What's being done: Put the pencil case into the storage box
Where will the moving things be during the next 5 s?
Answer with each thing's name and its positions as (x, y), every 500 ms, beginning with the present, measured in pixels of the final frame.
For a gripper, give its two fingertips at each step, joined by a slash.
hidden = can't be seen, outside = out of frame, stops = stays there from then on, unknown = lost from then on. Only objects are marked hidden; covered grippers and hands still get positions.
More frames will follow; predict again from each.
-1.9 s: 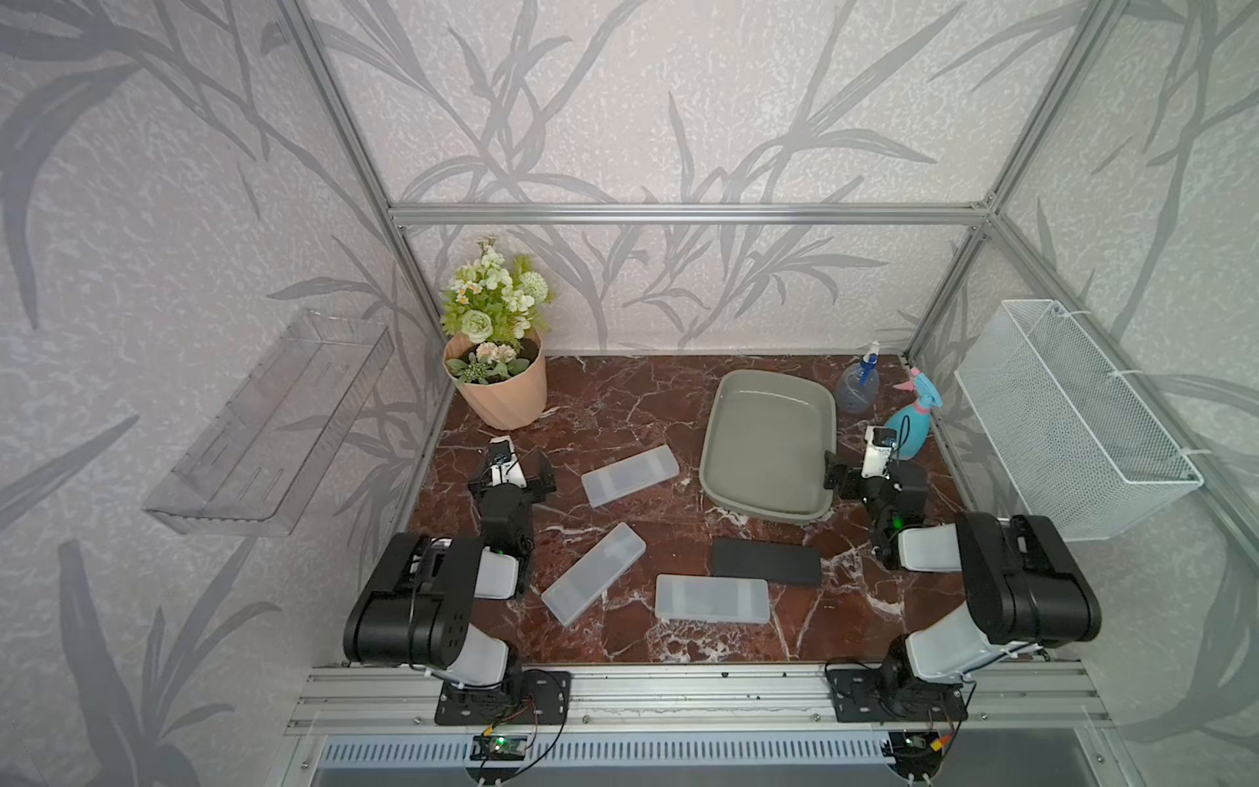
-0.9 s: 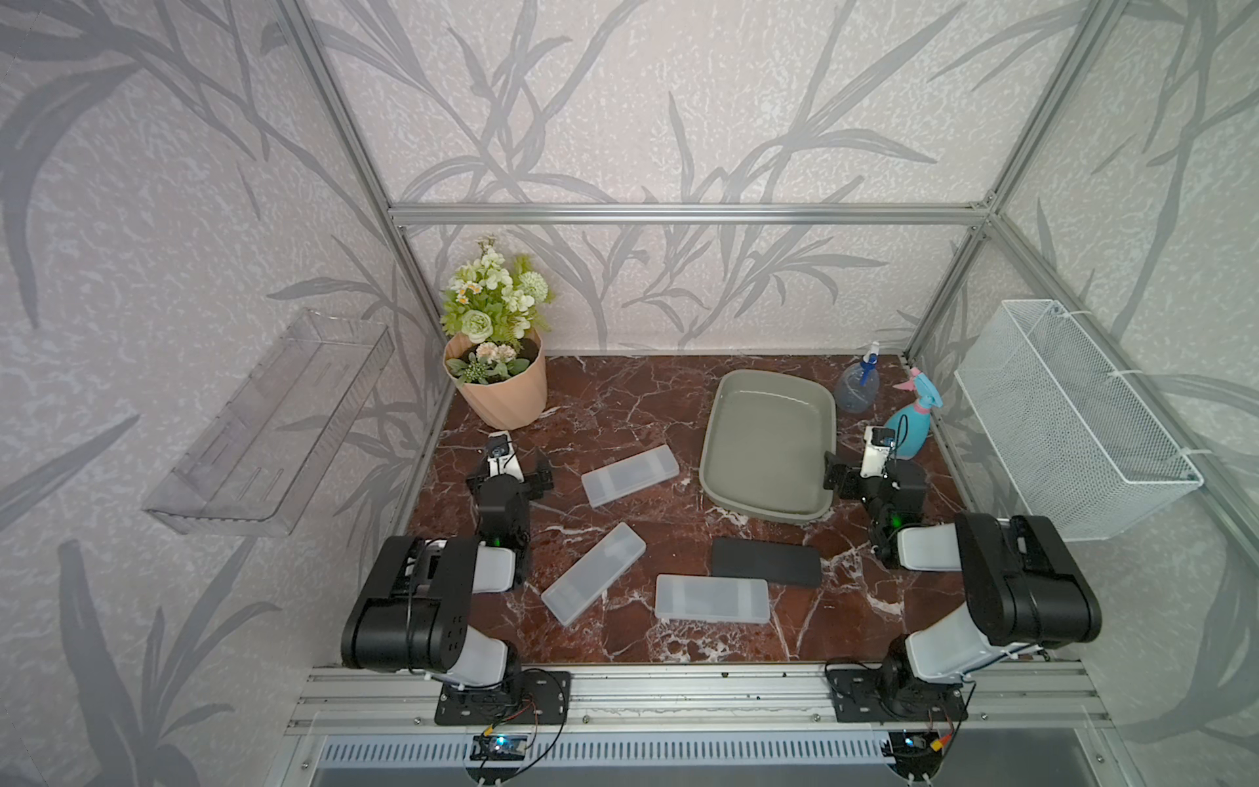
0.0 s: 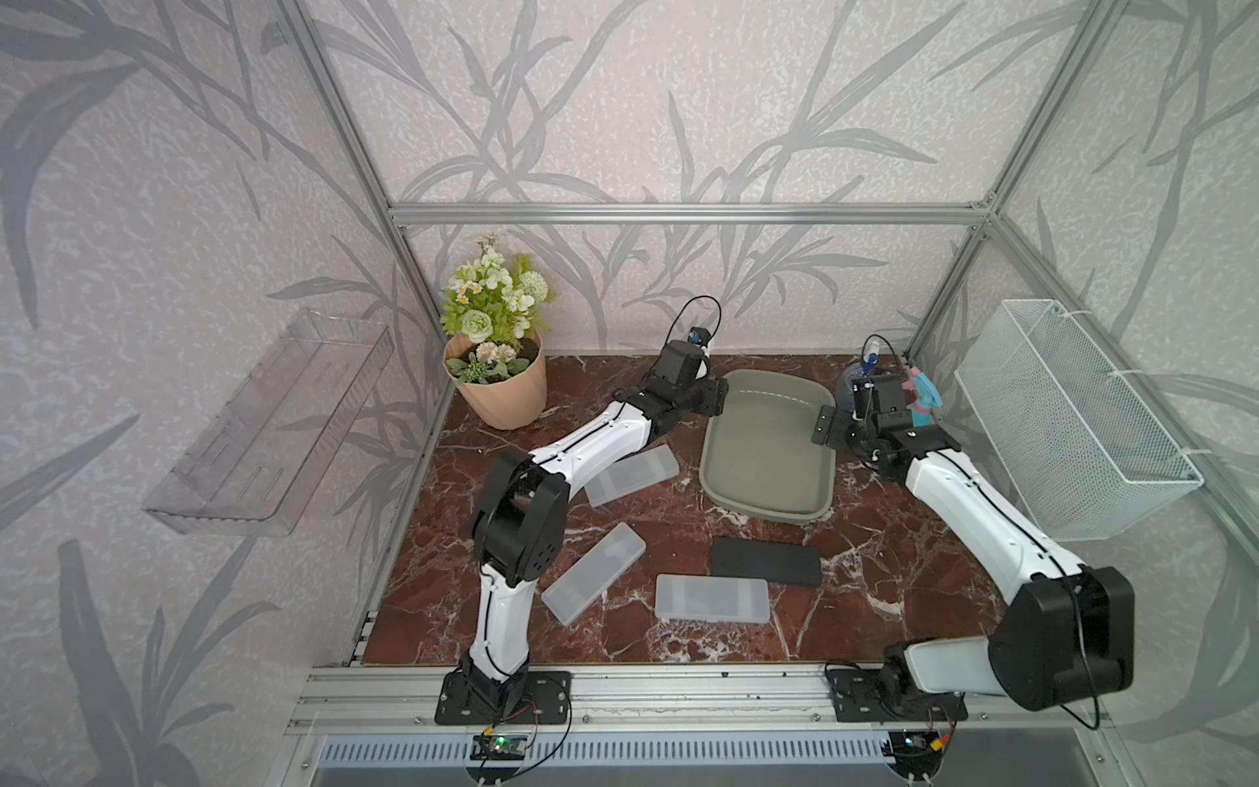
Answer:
grey-green storage box: (769, 445) (769, 445) (769, 445) (769, 445) (753, 429) (714, 417) (692, 421) (679, 423) stops
robot's left gripper: (695, 380)/(725, 387) (715, 382)/(735, 382) (725, 385)/(735, 384) (730, 388)/(732, 388) (704, 391)/(704, 390) (636, 422)/(637, 422) (620, 457)/(620, 457) (616, 442)/(626, 422) (583, 393)/(614, 371) (566, 539)/(610, 549) (592, 557)/(634, 575)
robot's right gripper: (820, 421)/(868, 438) (808, 443)/(856, 459) (807, 448)/(855, 463) (805, 448)/(852, 464) (802, 449)/(849, 465) (795, 450)/(840, 467) (784, 443)/(827, 461) (781, 444)/(823, 462) (780, 447)/(823, 465) (776, 451)/(819, 467) (773, 463)/(817, 478)

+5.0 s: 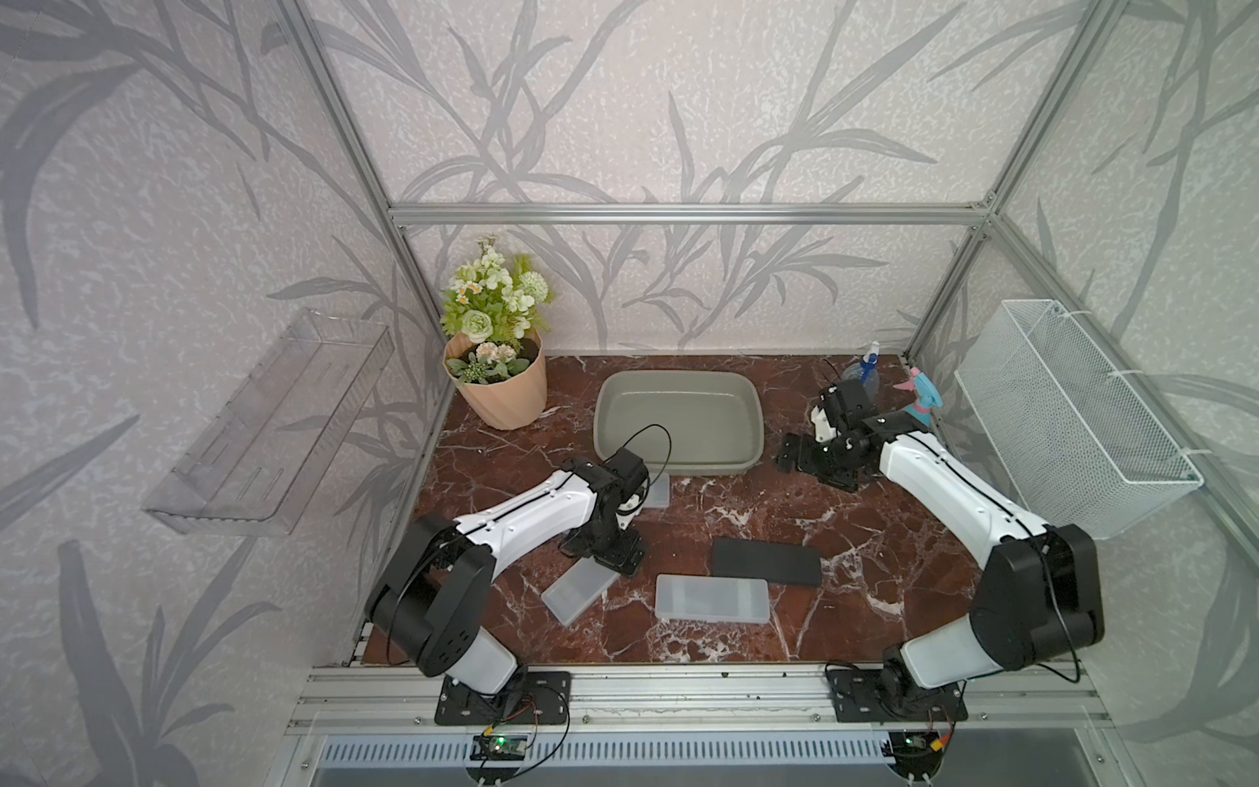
translucent pencil case: (594, 573) (594, 573) (594, 574) (644, 472) (677, 385) (657, 395) (620, 415) (627, 429) stops
robot's left gripper: (592, 557)/(634, 575) (582, 552)/(625, 572) (586, 562)/(619, 577) (621, 472)/(655, 482) (644, 381)/(674, 374) (641, 384)/(671, 376) (607, 404)/(637, 400) (615, 419)/(645, 415) (616, 426)/(652, 421) (604, 337)/(654, 329) (518, 438)/(570, 429)
robot's right gripper: (773, 463)/(817, 478) (774, 467)/(818, 482) (773, 468)/(817, 483) (773, 468)/(817, 482) (768, 466)/(810, 481) (766, 465)/(809, 480) (765, 467)/(807, 482) (765, 469)/(807, 484) (765, 470)/(807, 485) (758, 475)/(801, 475) (710, 604)/(734, 559)

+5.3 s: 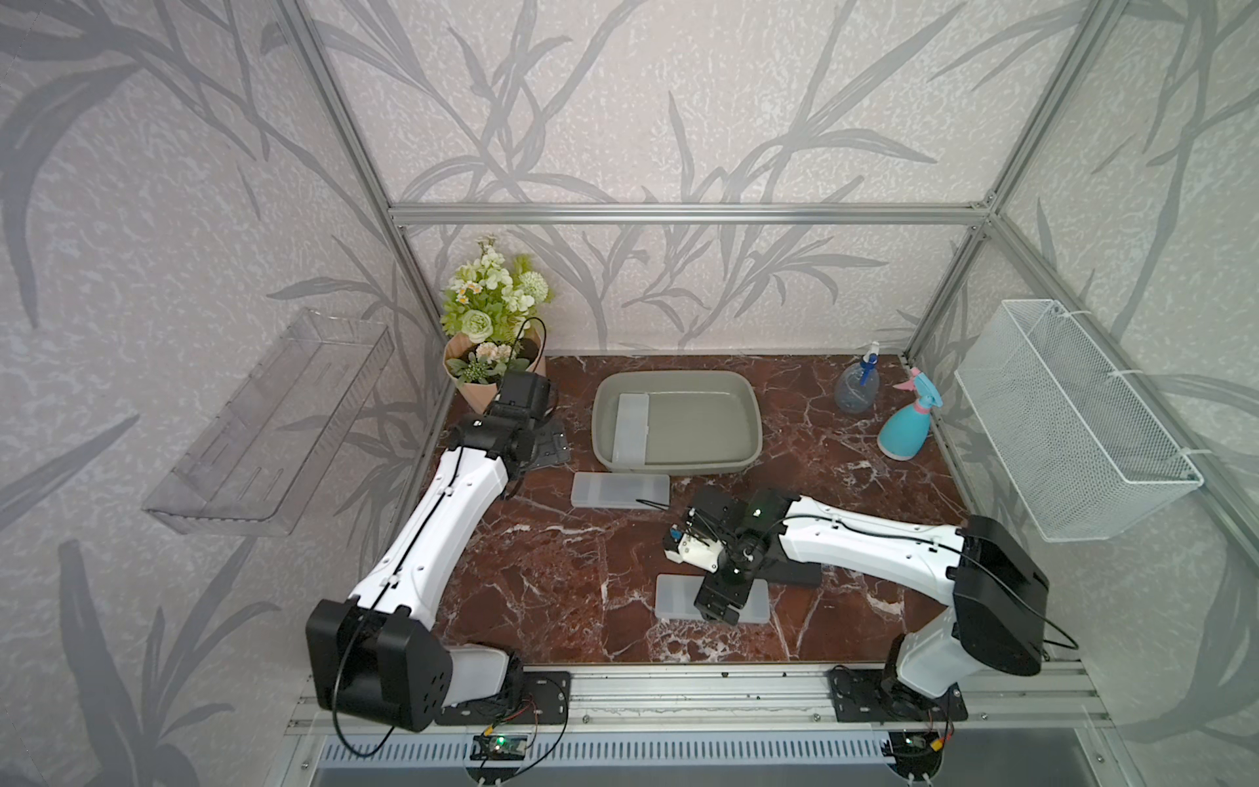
translucent pencil case: (712, 598) (712, 598) (713, 602) (715, 600) (716, 595) (697, 506) (716, 397) (717, 409) (721, 423) stops
robot's left gripper: (498, 461)/(552, 447) (481, 481)/(537, 464) (478, 490)/(533, 472) (475, 493)/(531, 474) (474, 492)/(530, 474) (472, 492)/(528, 474) (473, 490)/(529, 472) (473, 490)/(529, 471) (474, 486)/(530, 466) (476, 486)/(531, 467) (487, 480)/(540, 460)
robot's right gripper: (706, 620)/(724, 573) (689, 624)/(702, 576) (689, 635)/(702, 587) (686, 626)/(700, 580) (684, 604)/(697, 570) (652, 495)/(677, 467) (687, 368)/(719, 359) (698, 375)/(728, 371) (695, 397)/(724, 396) (702, 402)/(734, 402) (690, 390)/(729, 387)

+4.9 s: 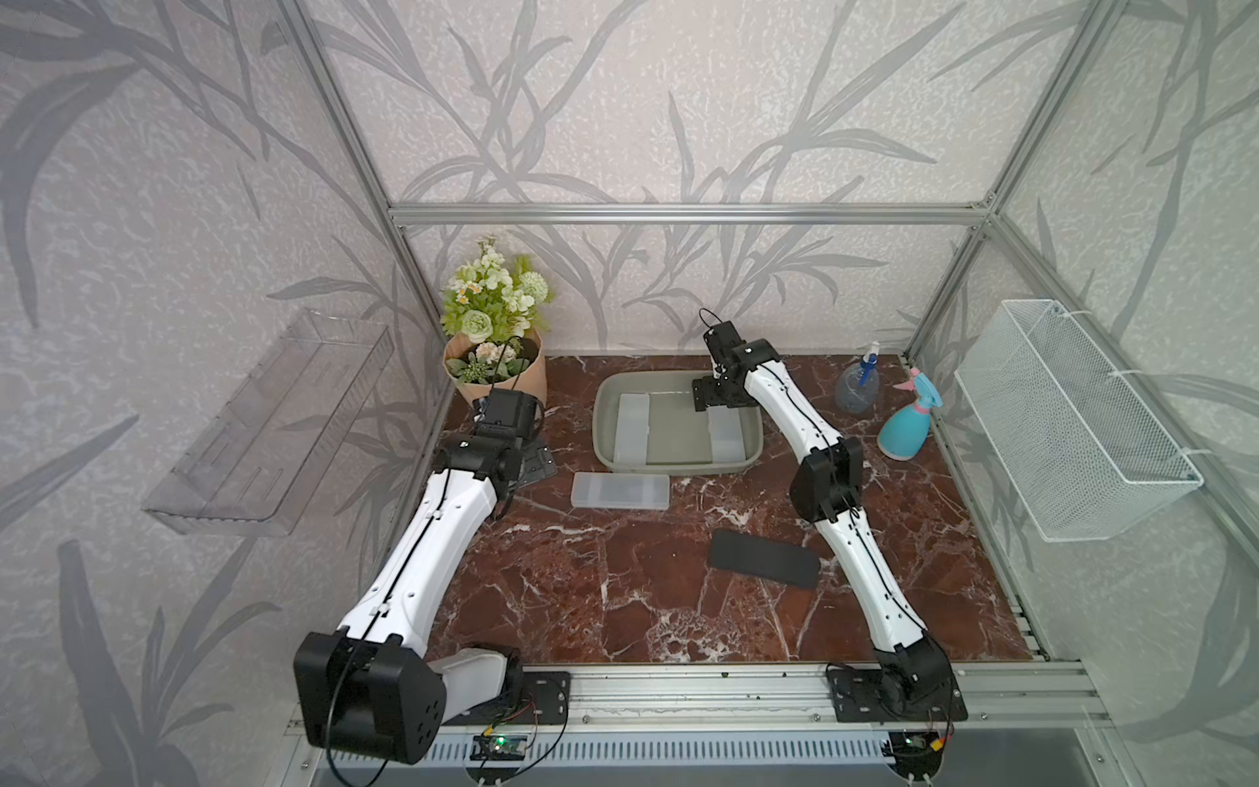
translucent pencil case: (620, 490) (620, 490) (620, 490) (620, 490) (631, 503) (651, 525) (665, 531) (665, 531) (665, 531) (663, 531) (662, 486)
robot's left gripper: (482, 482)/(536, 462) (535, 507)/(574, 477) (559, 482)/(567, 473) (571, 447)/(579, 440) (584, 477)/(593, 471) (613, 537)/(627, 532) (620, 488)/(668, 480) (643, 512)/(692, 513) (637, 528)/(683, 531) (647, 533)/(679, 534) (647, 499)/(683, 502)
robot's right gripper: (693, 396)/(732, 394) (719, 348)/(742, 345) (752, 442)/(755, 442) (757, 443)/(760, 443) (757, 447)/(760, 446) (759, 464)/(762, 463) (760, 469)/(765, 468) (766, 473)/(771, 472) (779, 486)/(784, 485) stops

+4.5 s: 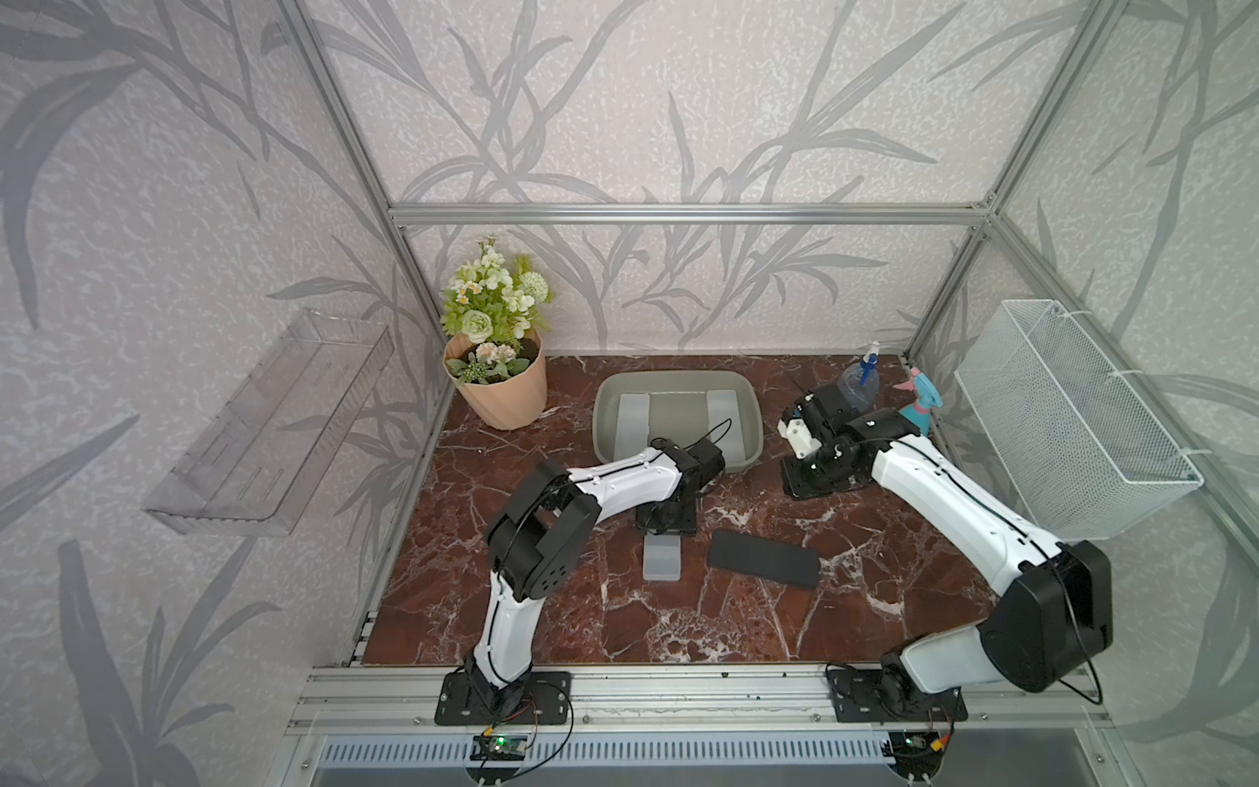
translucent pencil case: (663, 531) (662, 486) (662, 441) (664, 410) (673, 422) stops
black pencil case: (763, 559) (763, 559) (763, 559) (763, 559) (763, 559) (763, 559) (763, 559) (763, 559) (763, 559) (763, 560) (752, 527)
robot's left gripper: (647, 533)/(679, 534) (647, 500)/(683, 502) (664, 410)/(695, 408) (656, 405)/(685, 400) (662, 423)/(690, 420) (651, 425)/(685, 424) (648, 418)/(684, 417) (592, 352)/(643, 344) (543, 423)/(593, 415) stops
robot's right gripper: (783, 490)/(789, 489) (786, 488)/(791, 487) (782, 486)/(787, 485) (778, 485)/(783, 485) (775, 484)/(781, 483) (775, 484)/(781, 483) (773, 484)/(783, 483) (739, 564)/(767, 541) (742, 583)/(764, 544) (748, 584)/(765, 540) (751, 581)/(766, 551)

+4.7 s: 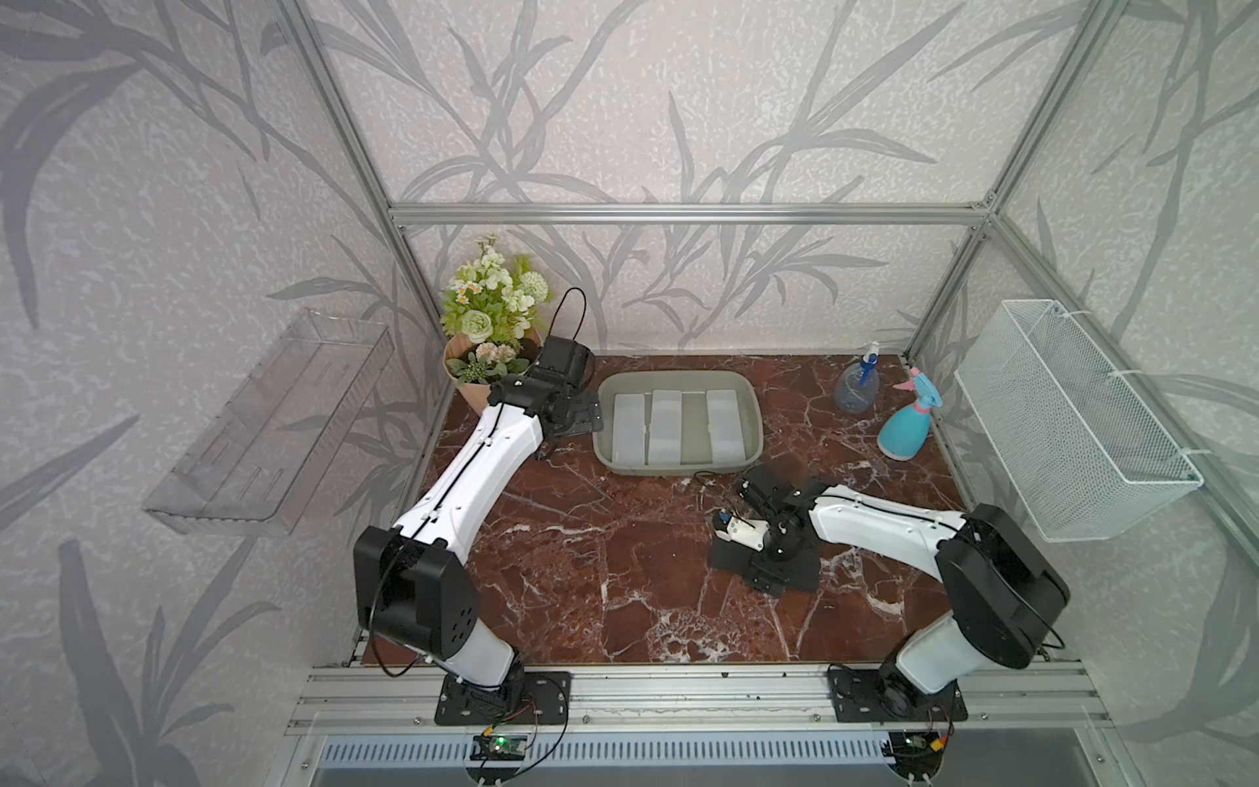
black pencil case: (763, 561) (745, 505) (727, 449) (708, 393) (696, 414) (698, 423) stops
robot's left gripper: (538, 426)/(588, 417) (538, 426)/(588, 417) (539, 426)/(589, 417) (528, 430)/(578, 419) (526, 431)/(576, 420) (525, 432)/(574, 421) (525, 434)/(575, 423) (521, 429)/(571, 418) (451, 452)/(505, 427) (465, 477)/(513, 455) (476, 463)/(524, 447)
robot's right gripper: (752, 589)/(770, 546) (733, 551)/(750, 520) (658, 402)/(689, 383) (684, 384)/(717, 382) (671, 401)/(703, 406) (678, 415)/(709, 421) (673, 412)/(709, 420) (676, 402)/(714, 406) (812, 389)/(862, 398) (845, 461)/(892, 471) (837, 455)/(883, 463)

